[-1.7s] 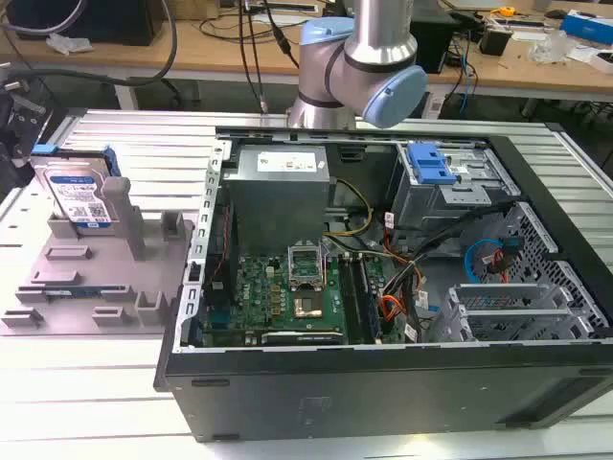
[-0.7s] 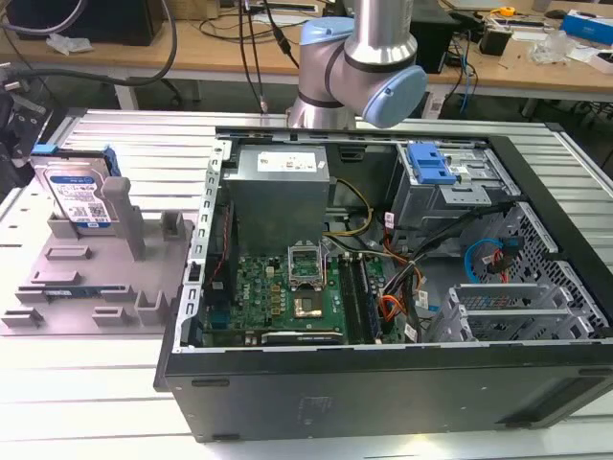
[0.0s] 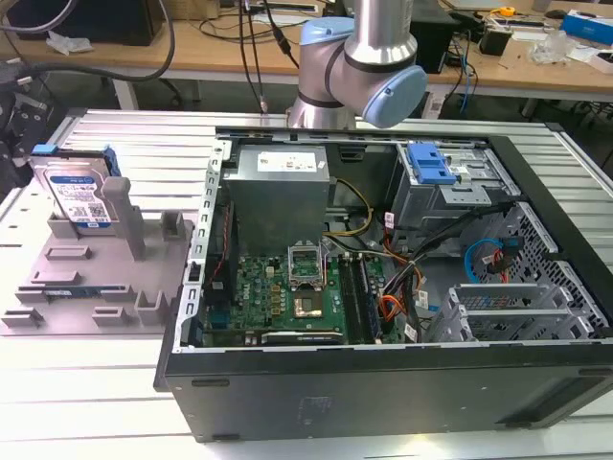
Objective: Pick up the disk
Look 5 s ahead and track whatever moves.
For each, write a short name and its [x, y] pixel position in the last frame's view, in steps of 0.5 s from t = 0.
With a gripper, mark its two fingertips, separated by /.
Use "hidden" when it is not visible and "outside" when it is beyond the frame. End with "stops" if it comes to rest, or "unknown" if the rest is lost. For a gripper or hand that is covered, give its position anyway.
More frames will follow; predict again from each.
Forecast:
gripper: [21, 174]/[19, 186] [23, 177]/[14, 188] [28, 179]/[9, 189] [35, 178]/[3, 190] [38, 177]/[1, 191] [40, 176]/[0, 192] [41, 174]/[0, 193] [41, 173]/[0, 195] [41, 171]/[0, 196] [41, 170]/[4, 197] [41, 170]/[10, 198]

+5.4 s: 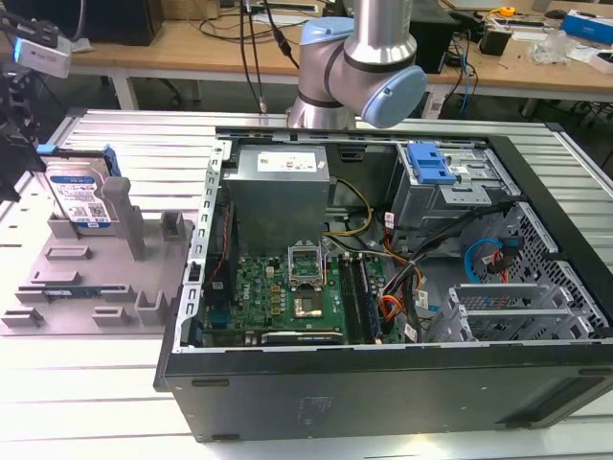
gripper: [41, 170]/[14, 199] [44, 161]/[22, 190] [49, 151]/[30, 178] [55, 140]/[38, 165] [57, 132]/[42, 156] [55, 131]/[39, 153] [51, 134]/[35, 156] [52, 136]/[36, 159] [53, 138]/[37, 161] [54, 139]/[37, 162] [55, 142]/[39, 165]

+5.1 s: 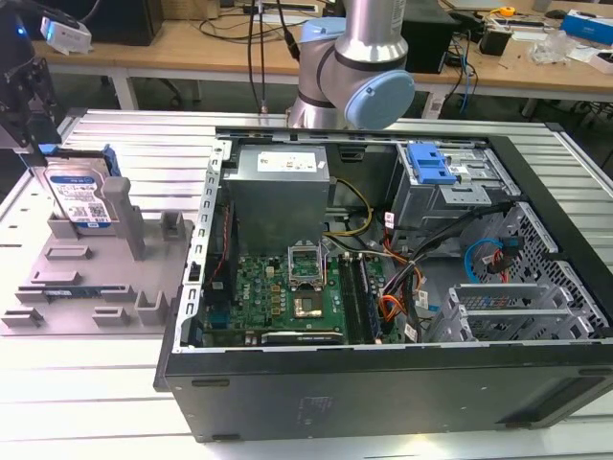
gripper: [56, 143]/[39, 166] [57, 146]/[41, 169] [59, 148]/[42, 171] [60, 151]/[44, 174] [61, 153]/[45, 176] [61, 156]/[46, 178] [62, 158]/[47, 180] [62, 160]/[48, 182] [57, 172]/[53, 180] stops

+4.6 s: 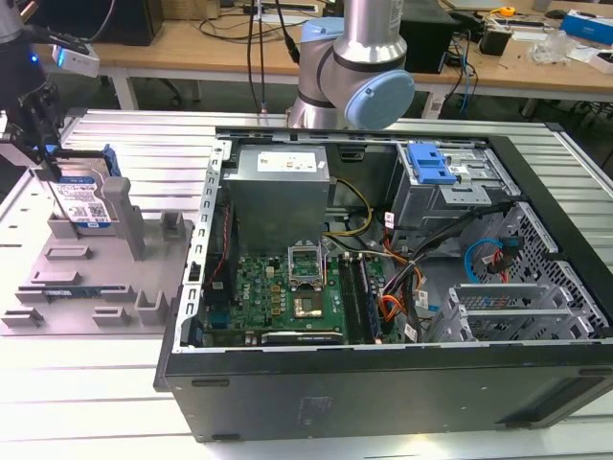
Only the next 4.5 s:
hard disk drive in blue caddy: [82, 194] [82, 193] [82, 191] [81, 188] [73, 169] [64, 147] [56, 128] [47, 105] [38, 80] [33, 65]
gripper: [57, 172]/[53, 180] [57, 172]/[53, 180] [56, 170]/[52, 179] [54, 167]/[50, 176] [43, 145]/[38, 153] [30, 121]/[25, 128] [18, 100]/[13, 107] [6, 74]/[1, 81] outside outside

